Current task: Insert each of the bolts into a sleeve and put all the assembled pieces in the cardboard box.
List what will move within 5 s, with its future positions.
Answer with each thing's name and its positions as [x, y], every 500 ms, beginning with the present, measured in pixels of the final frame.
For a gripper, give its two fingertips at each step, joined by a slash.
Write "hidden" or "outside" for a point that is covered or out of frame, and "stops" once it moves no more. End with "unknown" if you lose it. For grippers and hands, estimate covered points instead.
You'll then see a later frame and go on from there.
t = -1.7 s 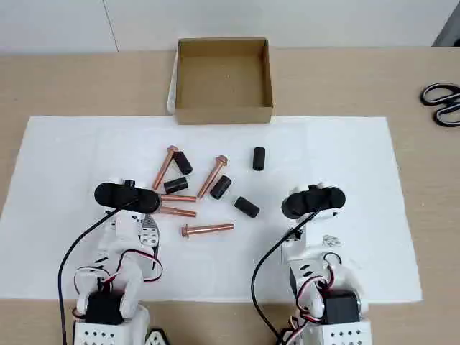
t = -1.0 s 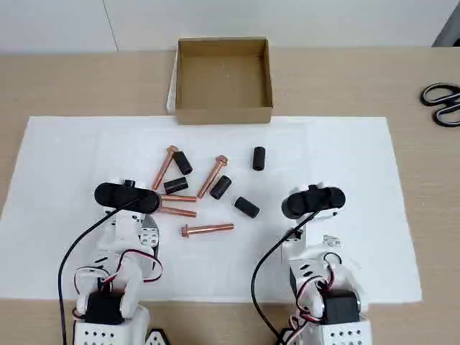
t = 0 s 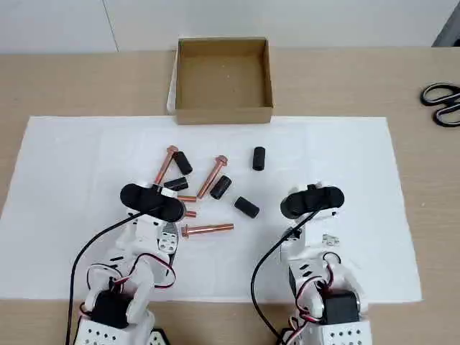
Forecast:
left gripper: [167, 215]/[172, 216] [148, 208]/[153, 209] [127, 189]/[133, 190] [124, 159]/[130, 159] [121, 151]/[128, 151] [117, 152]/[124, 152] [117, 152]/[124, 152] [117, 152]/[124, 152] [130, 154]/[140, 155] [152, 158]/[166, 161] [156, 161]/[171, 165]
right gripper: [293, 213]/[298, 212] [294, 210]/[300, 208] [308, 204]/[314, 203] [305, 175]/[312, 174] [272, 154]/[285, 152] [252, 154]/[272, 151] [250, 158]/[269, 155] [253, 161]/[268, 159] [262, 171]/[277, 168] [276, 183]/[292, 180] [287, 194]/[303, 192]

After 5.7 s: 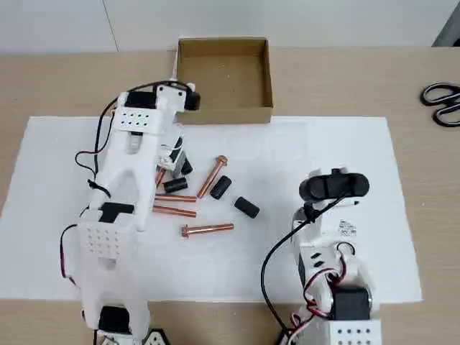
black sleeve: [310, 210] [310, 214] [312, 214] [303, 218] [283, 178] [285, 159] [277, 160] [270, 161] [267, 162] stops
copper bolt: [165, 167] [165, 167] [165, 165] [147, 132] [136, 146] [159, 127] [200, 125] [241, 123] [253, 125] [258, 127] [264, 151]
left gripper: [160, 166]/[177, 172] [160, 163]/[175, 167] [162, 158]/[172, 162] [144, 126]/[154, 129] [133, 135]/[144, 138] [154, 118]/[165, 119] [190, 115]/[205, 116] [226, 111]/[245, 113] [239, 113]/[258, 116] [246, 117]/[265, 120] [254, 145]/[274, 151]
right gripper: [302, 209]/[318, 208] [302, 211]/[319, 210] [303, 211]/[321, 209] [295, 217]/[311, 213] [274, 175]/[292, 170] [275, 154]/[294, 148] [267, 155]/[286, 149] [260, 157]/[278, 150] [257, 157]/[275, 150] stops

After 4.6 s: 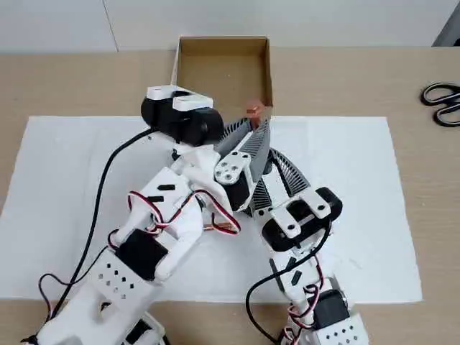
black sleeve: [266, 162] [264, 164] [262, 168] [280, 178] hidden hidden hidden hidden hidden hidden hidden
copper bolt: [259, 128] [265, 157] [262, 167] [279, 175] [295, 157] hidden hidden hidden hidden hidden hidden
left gripper: [248, 117]/[267, 121] [256, 152]/[276, 159] [249, 117]/[257, 120] [121, 132]/[129, 132] [128, 156]/[134, 157] stops
right gripper: [256, 157]/[273, 149] [254, 158]/[273, 150] [252, 162]/[271, 154] [270, 172]/[288, 167] [281, 146]/[300, 141] [265, 92]/[281, 88] [253, 62]/[267, 58] [248, 68]/[262, 64] [247, 72]/[262, 69] [245, 78]/[263, 74] [241, 85]/[263, 80]

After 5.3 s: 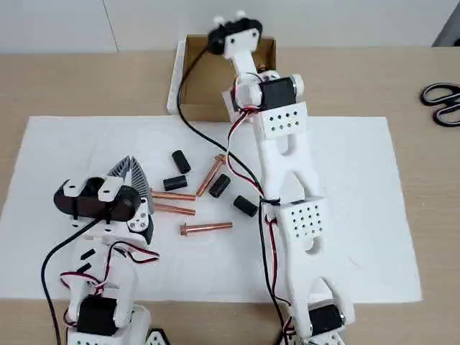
black sleeve: [246, 206] [246, 206] hidden hidden [246, 206] [246, 206] [246, 205] [263, 196] [304, 173] [322, 171] [322, 172]
left gripper: [128, 156]/[134, 157] [128, 156]/[134, 157] [51, 208]/[53, 206] [17, 233]/[18, 229] [67, 203]/[73, 202] [88, 186]/[94, 184] [82, 173]/[88, 171] [95, 163]/[101, 163] [145, 173]/[151, 174] [144, 155]/[150, 155] [159, 144]/[165, 147]
right gripper: [239, 89]/[263, 84] [231, 96]/[254, 90] [209, 144]/[230, 136] [202, 183]/[222, 173] [227, 202]/[246, 192] [235, 208]/[249, 196] [239, 209]/[249, 197] [256, 198]/[267, 189] [296, 171]/[312, 169] [314, 167]/[331, 167] [313, 168]/[331, 168]

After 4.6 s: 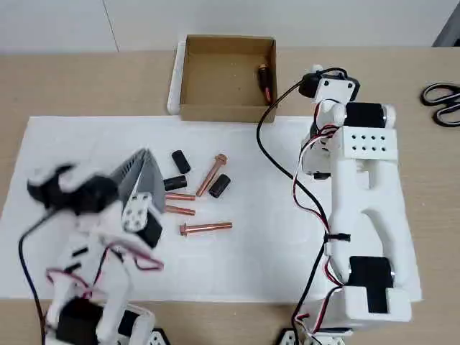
black sleeve: [322, 172] [322, 172] [322, 171] [322, 171] [303, 167] [294, 163] [305, 161] [307, 160] [307, 160] [307, 160] [301, 153]
copper bolt: [211, 175] [211, 175] [211, 175] [211, 175] [211, 175] [211, 175] [211, 175] [211, 175] [211, 175] [211, 175] [202, 167]
left gripper: [143, 149]/[149, 149] [163, 143]/[169, 147] [187, 164]/[194, 167] [192, 164]/[201, 168] [191, 157]/[203, 162] [195, 153]/[209, 160] [207, 157]/[222, 163] [210, 158]/[226, 163] [211, 161]/[225, 168] [211, 165]/[222, 171] [202, 157]/[211, 162]
right gripper: [313, 168]/[331, 168] [313, 168]/[331, 168] [313, 167]/[331, 167] [313, 167]/[331, 167] [294, 165]/[311, 164] [286, 162]/[303, 160] [296, 159]/[313, 158] [298, 159]/[316, 158] [298, 159]/[316, 158] [298, 159]/[316, 158] [292, 153]/[310, 151]

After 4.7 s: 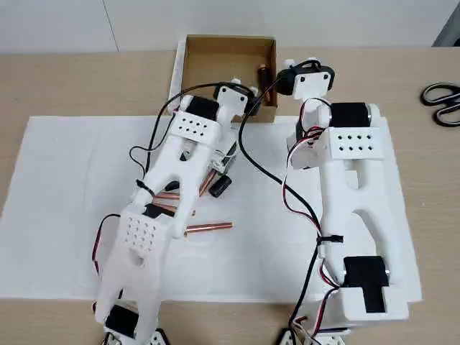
black sleeve: [307, 160] [297, 149] [286, 138] [279, 133] [276, 137] [250, 161] [248, 165] [249, 166] [249, 167] [246, 169] [240, 171]
copper bolt: [211, 175] [196, 161] [180, 148] [172, 121] [173, 75] [208, 104] [234, 129] [237, 135] [240, 141] [245, 147] [251, 155]
left gripper: [211, 166]/[221, 172] [195, 151]/[205, 156] [179, 136]/[190, 140] [168, 110]/[181, 113] [167, 66]/[181, 68] [196, 94]/[215, 96] [218, 118]/[239, 117] [223, 123]/[243, 123] [227, 129]/[246, 130] [234, 135]/[253, 138] [244, 143]/[263, 149]
right gripper: [298, 159]/[316, 158] [288, 149]/[306, 147] [278, 139]/[296, 135] [270, 134]/[288, 128] [266, 134]/[285, 128] [239, 159]/[257, 149] [238, 162]/[255, 153] [239, 164]/[256, 155] [239, 165]/[256, 157] [236, 168]/[253, 159] [231, 172]/[248, 162]

